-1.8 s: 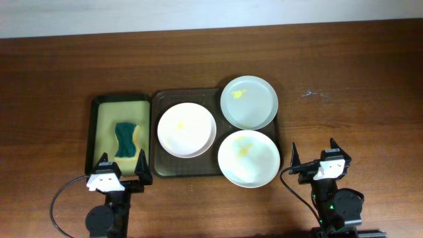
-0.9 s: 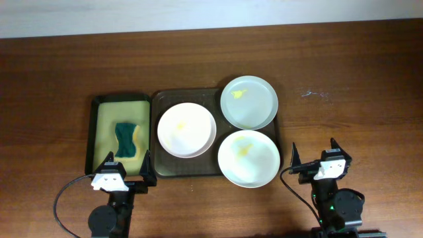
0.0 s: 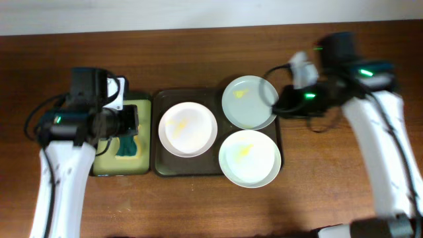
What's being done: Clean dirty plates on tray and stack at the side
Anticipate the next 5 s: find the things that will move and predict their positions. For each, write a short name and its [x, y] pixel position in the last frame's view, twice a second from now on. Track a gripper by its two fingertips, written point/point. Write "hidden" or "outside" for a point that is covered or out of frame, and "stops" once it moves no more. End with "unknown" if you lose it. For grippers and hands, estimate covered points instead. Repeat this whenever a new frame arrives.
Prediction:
green and yellow sponge: [127, 140] [127, 140] [127, 140] [127, 140] [128, 141] [131, 140] [111, 104] [97, 87] [108, 96] [174, 118] [178, 126]
robot's left gripper: [131, 118]/[132, 118] [105, 130]/[119, 127] [107, 129]/[119, 126] [106, 131]/[122, 126] [110, 133]/[124, 130] [123, 140]/[137, 137] [124, 125]/[124, 125] [95, 94]/[95, 94] [103, 102]/[103, 102] [174, 119]/[174, 119] [178, 126]/[178, 126]
robot's right gripper: [274, 110]/[280, 110] [215, 129]/[216, 129] [212, 129]/[222, 127] [219, 119]/[225, 119] [219, 124]/[220, 124] stops

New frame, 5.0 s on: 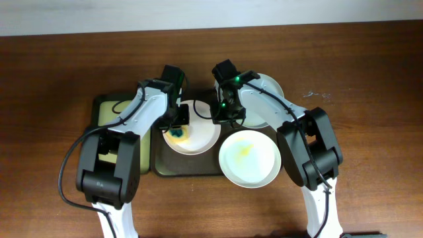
pale pink plate: [192, 127] [191, 128] [185, 134] [151, 100] [122, 81] [125, 91] [293, 86] [331, 93] [326, 105] [320, 116] [320, 118]
pale blue plate: [255, 101] [254, 101] [254, 101] [254, 101] [254, 101] [254, 101] [254, 101] [252, 101] [250, 102] [248, 102] [232, 108]
green and yellow sponge: [178, 126] [192, 126] [119, 138] [100, 151] [102, 151] [102, 151] [121, 133] [128, 128] [132, 128] [135, 127] [144, 120]
robot's left gripper: [178, 126]/[178, 126] [196, 132]/[196, 132] [117, 137]/[117, 137] [91, 151]/[91, 151] [93, 155]/[93, 155] [93, 154]/[93, 154] [112, 137]/[112, 137] [132, 132]/[132, 132] stops
robot's right gripper: [217, 122]/[218, 122] [217, 123]/[217, 123] [212, 129]/[212, 129] [183, 93]/[183, 93] [132, 67]/[132, 66] [133, 71]/[134, 71] [330, 75]/[330, 75] [348, 130]/[350, 131] [277, 108]/[288, 109] [272, 111]/[277, 111] [261, 106]/[261, 106]

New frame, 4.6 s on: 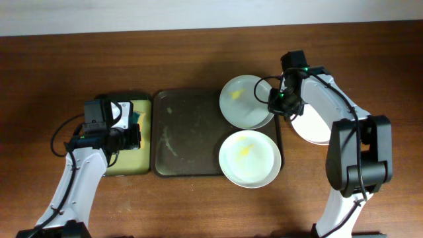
pale blue plate: [248, 102] [228, 110] [209, 118] [194, 125] [193, 126] [195, 128] [200, 129] [196, 128] [193, 107] [206, 92] [245, 93]
green and yellow sponge: [135, 127] [146, 118] [156, 109] [166, 104] [173, 113] [181, 121] [183, 122] [157, 104] [123, 128] [102, 148] [103, 147]
robot's left gripper: [132, 132]/[132, 132] [132, 132]/[132, 132] [144, 100]/[144, 100] [163, 104]/[163, 104] [170, 109]/[170, 109] [180, 120]/[180, 120] [193, 131]/[193, 131] [194, 103]/[194, 103] [89, 117]/[89, 117] [97, 148]/[97, 148] [97, 149]/[97, 149]
robot's right gripper: [274, 111]/[276, 112] [242, 108]/[243, 108] [216, 124]/[226, 124] [221, 126]/[224, 126] [221, 125]/[221, 125] [221, 126]/[221, 126] [226, 125]/[227, 125] [222, 126]/[223, 126] [226, 123]/[226, 123] [183, 87]/[183, 87] [143, 65]/[143, 65]

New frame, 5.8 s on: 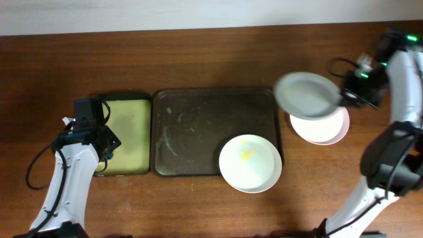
pale blue plate: [307, 95] [314, 107] [320, 116] stops
white plate: [251, 164] [251, 164] [250, 164] [242, 158] [215, 134] [213, 131] stops
green and yellow sponge: [106, 146] [110, 143] [114, 140] [114, 140] [117, 139] [125, 137] [135, 129] [154, 105] [171, 104] [189, 111] [200, 119]
robot's left gripper: [99, 148]/[99, 148] [109, 142]/[109, 142] [111, 142]/[111, 142] [111, 142]/[111, 142] [114, 140]/[114, 140] [128, 138]/[128, 138] [130, 137]/[130, 137] [160, 105]/[160, 105] [169, 106]/[169, 106] [197, 114]/[197, 114] [198, 120]/[198, 120]
robot's right gripper: [329, 102]/[329, 102] [337, 122]/[351, 132] [286, 184]/[295, 188] [273, 181]/[273, 181] [238, 133]/[242, 133] [237, 141]/[243, 142] [234, 128]/[244, 130] [242, 132]/[244, 132] stops

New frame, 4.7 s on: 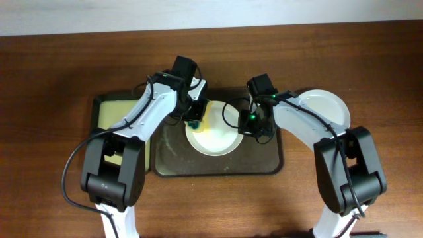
white plate: [214, 128] [214, 128] [215, 129] [215, 130] [214, 130] [206, 107] [168, 100] [132, 87] [135, 102] [303, 106] [325, 114]
green and yellow sponge: [199, 116] [200, 122] [172, 111] [143, 100] [130, 129] [127, 135] [125, 134] hidden [124, 134] stops
robot's left gripper: [198, 116]/[198, 116] [201, 123]/[201, 123] [213, 128]/[213, 128] [148, 101]/[148, 101] [110, 135]/[132, 128] [106, 136]/[136, 127] [84, 125]/[116, 113] [53, 121]/[93, 105] stops
robot's right gripper: [242, 132]/[243, 132] [242, 132]/[243, 132] [245, 132]/[245, 132] [244, 132]/[244, 132] [239, 133]/[246, 134] [240, 100]/[240, 100] [208, 94]/[208, 94] [133, 77]/[133, 77] [154, 95]/[154, 95] [346, 108]/[347, 108] [337, 118]/[358, 135]

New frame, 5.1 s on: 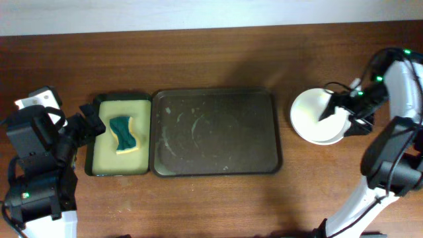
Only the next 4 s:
robot's left gripper: [53, 122]/[93, 106] [53, 122]/[93, 106] [53, 122]/[93, 106] [53, 122]/[93, 105] [53, 122]/[93, 105] [74, 172]/[119, 164] [88, 144]/[129, 144] [105, 154]/[140, 150] [105, 154]/[140, 150]
robot's right gripper: [320, 120]/[343, 134] [263, 114]/[292, 115] [319, 126]/[369, 107] [287, 143]/[322, 135] [297, 142]/[330, 142] stops

